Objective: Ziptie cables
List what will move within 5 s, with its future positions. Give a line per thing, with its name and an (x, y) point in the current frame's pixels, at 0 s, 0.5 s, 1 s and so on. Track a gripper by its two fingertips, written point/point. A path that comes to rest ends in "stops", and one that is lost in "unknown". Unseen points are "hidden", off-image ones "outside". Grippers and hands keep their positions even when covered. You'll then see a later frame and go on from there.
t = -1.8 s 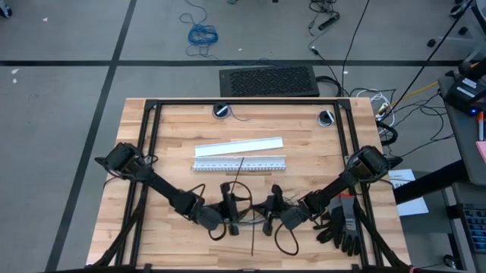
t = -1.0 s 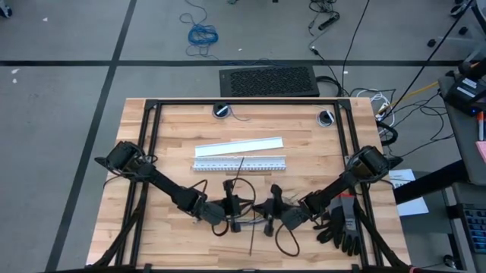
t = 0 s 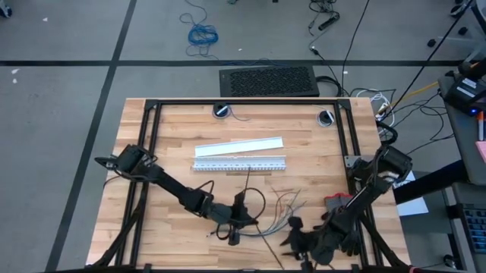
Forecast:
black zip tie: (266, 241) (264, 245) (262, 248) (260, 250) (260, 250) (259, 250) (258, 250) (258, 248) (258, 245) (258, 241) (254, 234)
black zip tie: (245, 199) (245, 203) (245, 207) (245, 210) (244, 210) (244, 210) (244, 211) (243, 211) (241, 210) (239, 209) (232, 207)
robot's right gripper: (281, 253)/(280, 246) (273, 268)/(271, 261) outside/(267, 268) outside outside/(266, 271) outside/(260, 270) outside outside (257, 262)/(257, 262) (259, 246)/(259, 246) (253, 240)/(253, 240)

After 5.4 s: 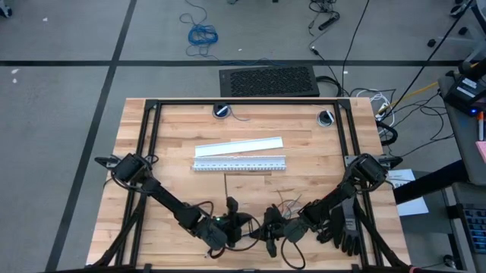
multicolored cable bundle: (261, 230) (261, 230) (260, 229) (259, 229) (257, 228) (255, 227) (252, 224) (249, 221) (248, 220) (246, 217) (245, 216)
black zip tie: (251, 231) (251, 230) (250, 229) (250, 229) (248, 227) (246, 226) (244, 223) (241, 220) (240, 217) (239, 214) (238, 211)
black zip tie: (228, 206) (228, 205) (226, 205) (227, 205) (224, 203) (222, 202) (218, 201) (214, 200) (212, 200) (210, 198) (208, 196)
robot's left gripper: (252, 216)/(252, 216) (252, 216)/(252, 216) (250, 215)/(250, 215) (250, 215)/(250, 215) (249, 216)/(249, 216) (246, 215)/(246, 215) (245, 214)/(245, 214) (243, 212)/(243, 212) (241, 211)/(241, 211) (239, 206)/(239, 206) (238, 202)/(238, 202)
robot's right gripper: (249, 236)/(249, 236) (248, 233)/(248, 233) (248, 235)/(248, 235) (248, 234)/(248, 234) (245, 229)/(245, 229) (244, 227)/(244, 227) (241, 224)/(241, 224) (240, 219)/(240, 219) stops

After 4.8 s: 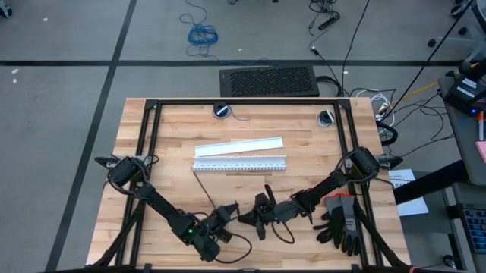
black zip tie: (238, 212) (236, 209) (238, 209) (238, 211) (239, 212) (239, 212) (239, 213) (240, 216) (240, 220) stops
black zip tie: (209, 197) (207, 193) (207, 193) (208, 197) (208, 201) (207, 203) (207, 204) (208, 208) (209, 210) stops
robot's left gripper: (239, 204)/(239, 204) (237, 202)/(237, 202) (239, 204)/(239, 204) (239, 206)/(239, 206) (240, 208)/(240, 208) (241, 209)/(241, 209) (241, 209)/(241, 209) (242, 211)/(242, 211) (243, 220)/(243, 220) stops
robot's right gripper: (238, 218)/(238, 218) (235, 214)/(235, 214) (236, 213)/(236, 213) (236, 212)/(236, 212) (243, 226)/(243, 218) (240, 221)/(240, 213) (238, 222)/(238, 217) (237, 218)/(237, 218) (237, 207)/(237, 207) (241, 215)/(241, 214) (241, 230)/(241, 221)

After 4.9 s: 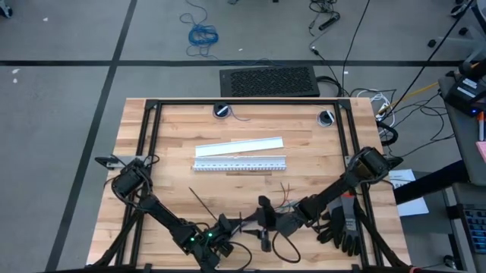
black zip tie: (241, 224) (241, 224) (241, 224) (241, 224) (242, 223) (242, 221) (244, 216) (243, 214) (242, 212) (242, 211) (243, 208)
robot's left gripper: (243, 219)/(243, 219) (243, 219)/(243, 219) (243, 218)/(243, 218) (243, 218)/(243, 218) (243, 219)/(243, 220) (230, 211)/(233, 216) (240, 206)/(243, 211) (243, 205)/(247, 209) (244, 202)/(248, 206) (246, 204)/(247, 205) (245, 215)/(245, 216)
robot's right gripper: (242, 230)/(242, 221) (239, 232)/(239, 224) (238, 230)/(238, 227) (238, 220)/(238, 220) (240, 224)/(240, 224) (241, 212)/(241, 212) (244, 208)/(244, 208) (243, 205)/(243, 205) (241, 206)/(241, 206) (241, 205)/(241, 205) (240, 196)/(240, 196)

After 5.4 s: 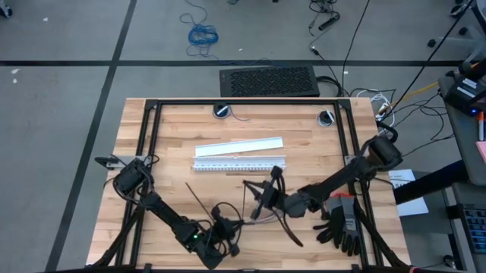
black zip tie: (244, 205) (255, 217) (258, 212) (259, 203) (258, 204) (254, 211) (245, 213) (241, 209) (240, 211) stops
robot's left gripper: (244, 224)/(244, 224) (241, 234)/(241, 234) (244, 223)/(244, 224) (244, 219)/(245, 220) (244, 216)/(244, 217) (244, 217)/(244, 217) (244, 221)/(245, 221) (242, 227)/(243, 228) (242, 229)/(243, 231) (243, 220)/(246, 226) (243, 222)/(246, 226)
robot's right gripper: (243, 178)/(243, 178) (245, 169)/(245, 169) (250, 228)/(252, 220) (245, 224)/(248, 215) (245, 222)/(248, 215) (240, 216)/(243, 209) (239, 210)/(239, 210) (238, 206)/(238, 206) (238, 208)/(238, 208) (240, 213)/(240, 213) (241, 212)/(241, 212)

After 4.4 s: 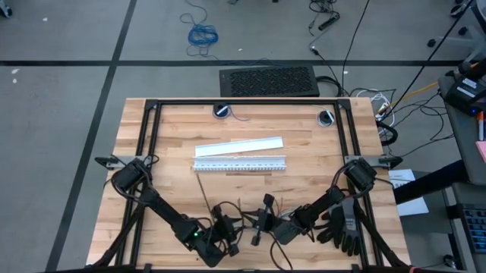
multicolored cable bundle: (245, 227) (245, 225) (245, 223) (245, 221) (245, 221) (243, 226) (242, 236) (242, 239) (239, 239) (235, 239) (235, 239)
black zip tie: (241, 215) (241, 214) (241, 214) (240, 208) (239, 212) (239, 213) (245, 224) (250, 212) (246, 216) (242, 220) (243, 215)
robot's left gripper: (243, 221)/(245, 227) (243, 222)/(246, 226) (239, 217)/(241, 221) (243, 217)/(246, 220) (243, 216)/(243, 217) (245, 229)/(246, 229) (241, 236)/(243, 239) (242, 234)/(245, 241) (228, 243)/(231, 250) (222, 240)/(225, 246) (223, 239)/(226, 245)
robot's right gripper: (240, 212)/(240, 212) (241, 213)/(241, 213) (240, 213)/(240, 213) (237, 210)/(237, 210) (237, 209)/(237, 209) (238, 201)/(238, 201) (243, 209)/(244, 209) (256, 195)/(261, 190) (257, 257)/(256, 255) (238, 242)/(238, 242) (233, 232)/(233, 232)

